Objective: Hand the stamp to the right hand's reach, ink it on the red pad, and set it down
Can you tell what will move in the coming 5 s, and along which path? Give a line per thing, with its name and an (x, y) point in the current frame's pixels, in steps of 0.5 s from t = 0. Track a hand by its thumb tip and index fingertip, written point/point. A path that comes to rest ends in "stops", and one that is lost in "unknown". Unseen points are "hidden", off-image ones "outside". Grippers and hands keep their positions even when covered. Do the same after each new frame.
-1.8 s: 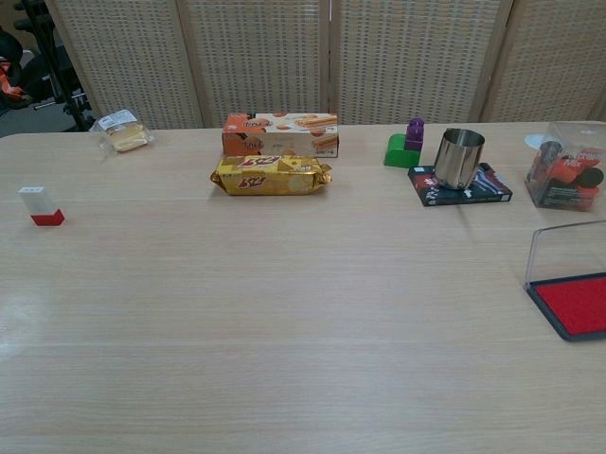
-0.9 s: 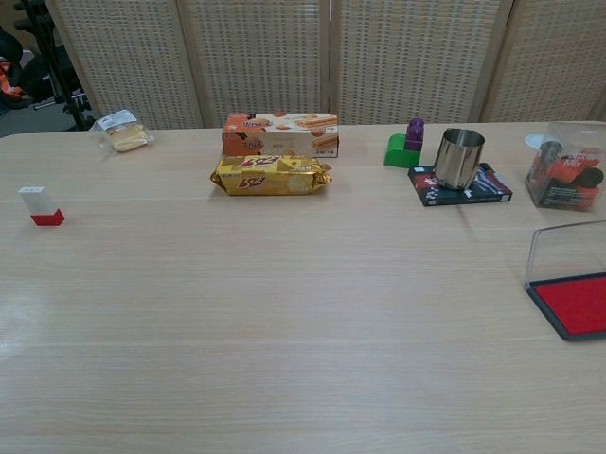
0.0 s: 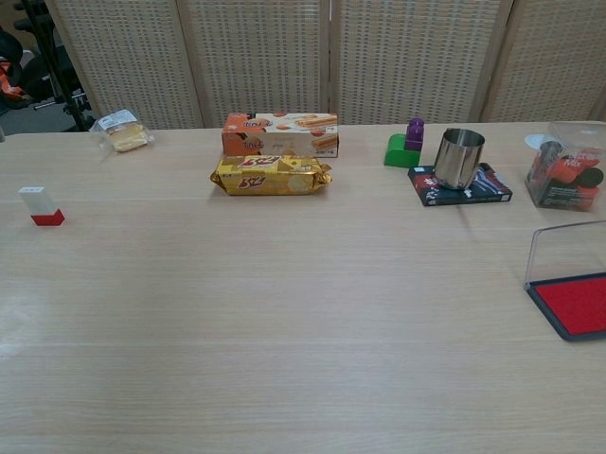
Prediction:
white and red stamp: (42, 206) (42, 206) (42, 206) (42, 206) (44, 202) (115, 195) (226, 188) (303, 222) (302, 234) (290, 237) (287, 239)
left robot hand: (0, 159)/(2, 140) (8, 179)/(25, 159) (20, 190)/(35, 175) (27, 200)/(39, 188) (38, 198)/(44, 187) (106, 191)/(114, 180) (218, 182)/(225, 170) (298, 217)/(303, 202) (298, 230)/(303, 213) (286, 233)/(292, 216) (285, 239)/(292, 220)

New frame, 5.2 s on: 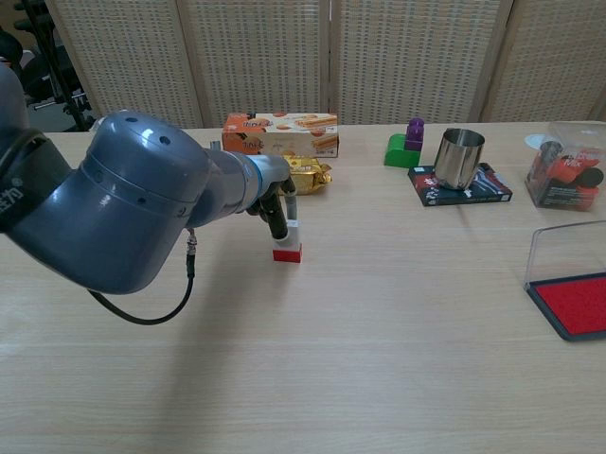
left robot hand: (286, 241)/(293, 221) (253, 199)/(276, 131) (111, 94)/(134, 0) outside outside outside outside outside outside outside outside
right robot hand: outside outside outside (576, 5)/(549, 0) (496, 85)/(465, 49) (364, 179)/(347, 135) (326, 210)/(321, 174) (307, 232)/(303, 197) (296, 239)/(293, 208) (294, 239)/(291, 215) (295, 238)/(293, 219)

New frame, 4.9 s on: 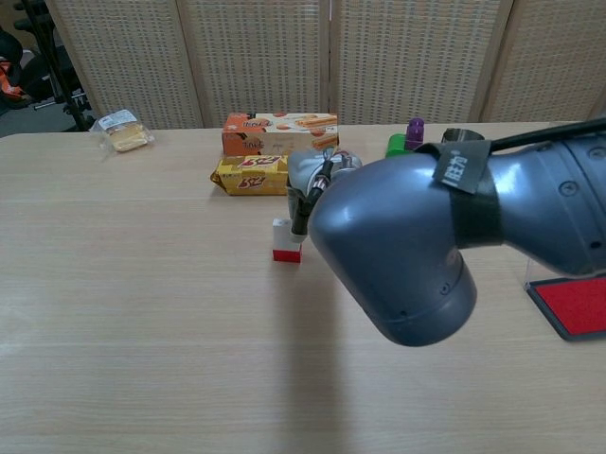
white and red stamp: (287, 240) (287, 235) (285, 212) (356, 175) (511, 213) (602, 246) (594, 264) (586, 272) (587, 278) (588, 284) (588, 285)
right robot hand: (295, 238)/(293, 219) (295, 233)/(292, 216) (294, 209)/(289, 191) (370, 169)/(361, 150) (518, 207)/(514, 188) (604, 240)/(604, 222) (604, 259)/(604, 241) (604, 267)/(601, 248) (604, 274)/(601, 255) (604, 282)/(599, 263) (604, 284)/(598, 266)

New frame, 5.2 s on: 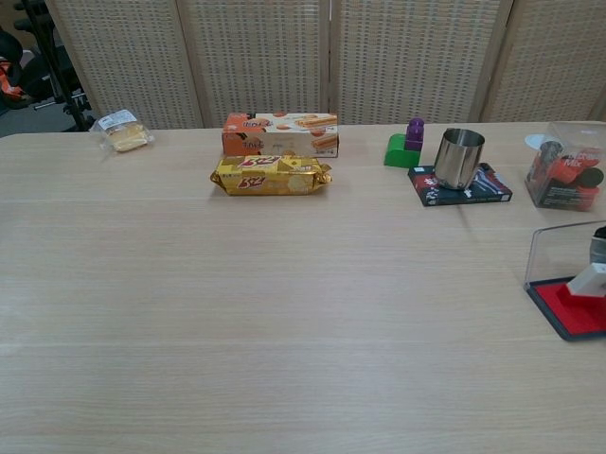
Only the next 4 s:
white and red stamp: (588, 285) (584, 285) (572, 241) (517, 242) (476, 266) (468, 282) (466, 289) stops
right robot hand: (604, 283)/(597, 265) (604, 284)/(593, 265) (590, 237)/(581, 216) (533, 238)/(525, 216) (489, 263)/(481, 242) (480, 280)/(473, 259) (481, 289)/(471, 266) (483, 294)/(468, 269) (491, 301)/(454, 233)

